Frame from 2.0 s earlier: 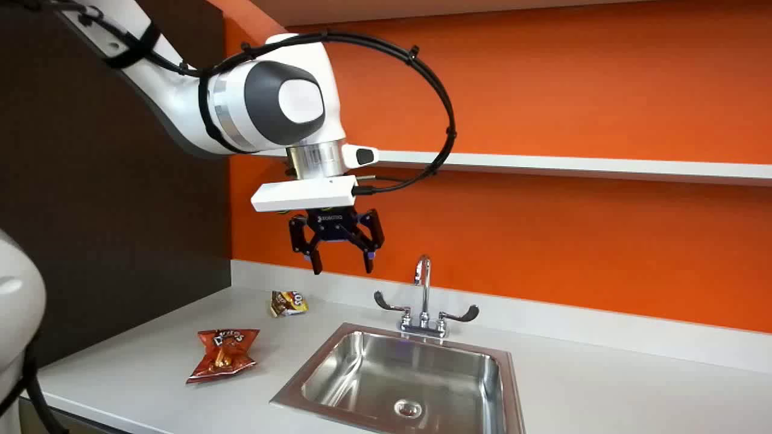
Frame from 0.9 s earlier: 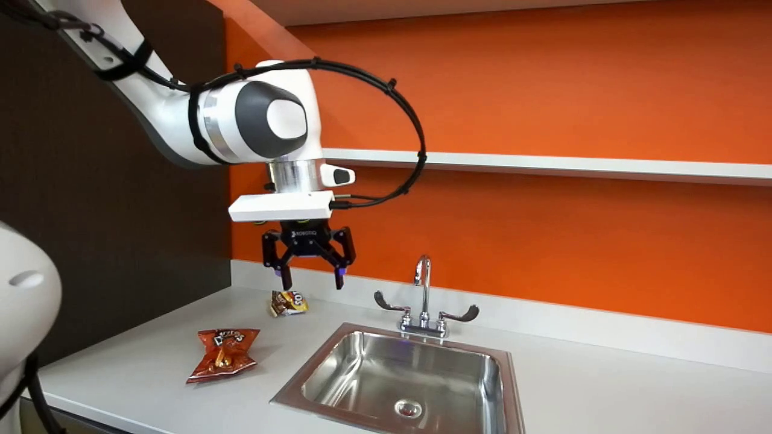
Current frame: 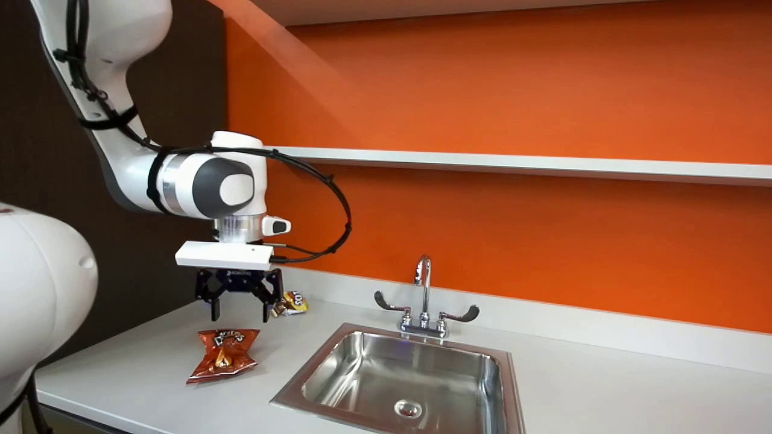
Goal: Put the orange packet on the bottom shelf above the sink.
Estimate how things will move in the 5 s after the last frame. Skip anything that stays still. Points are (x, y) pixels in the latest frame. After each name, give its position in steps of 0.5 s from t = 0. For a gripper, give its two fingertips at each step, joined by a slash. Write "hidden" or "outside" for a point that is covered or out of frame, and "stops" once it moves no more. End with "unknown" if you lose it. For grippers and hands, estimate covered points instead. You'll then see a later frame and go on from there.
orange Doritos packet: (224, 354) (224, 354) (224, 354) (224, 354) (224, 354) (225, 354) (234, 351) (238, 342) (241, 334) (245, 318) (250, 280)
gripper: (266, 319)/(219, 319) (241, 336)/(193, 338) (233, 345)/(186, 347) (241, 348)/(196, 351) (256, 351)/(214, 356) (253, 351)/(216, 356) (245, 354)/(231, 356) (246, 348)/(245, 348) (247, 344)/(246, 344) (251, 326)/(250, 326) (254, 295)/(253, 295)

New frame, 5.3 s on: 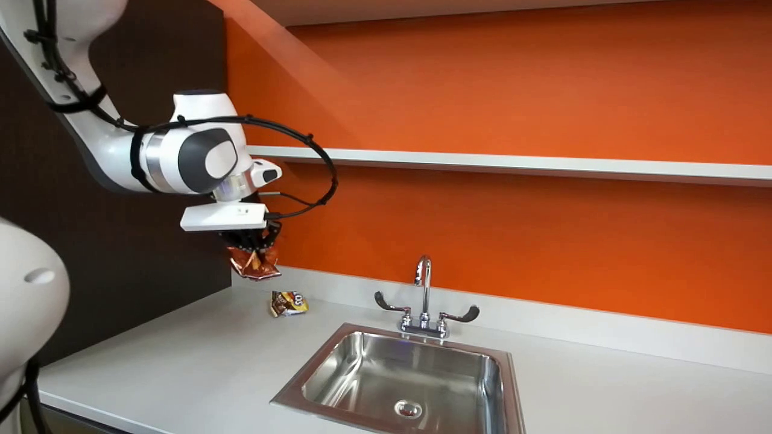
orange Doritos packet: (253, 254) (260, 203) (266, 152) (275, 116) (289, 111) (303, 119) (316, 127) (320, 131) stops
gripper: (262, 259)/(261, 259) (268, 198)/(267, 198) (270, 144)/(269, 144) (278, 117)/(277, 117) (294, 114)/(293, 115) (307, 118)/(306, 118) (321, 130)/(320, 130) (329, 135)/(323, 137) (331, 127)/(310, 132) (332, 109)/(305, 115) (327, 99)/(301, 106)

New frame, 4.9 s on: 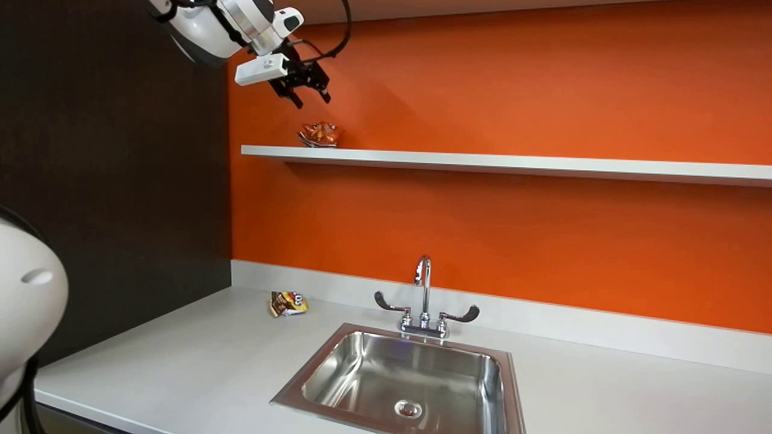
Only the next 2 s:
gripper: (329, 99)/(303, 106) (316, 105)/(289, 111) (309, 147)/(280, 153) (307, 216)/(271, 218) (299, 271)/(253, 268)

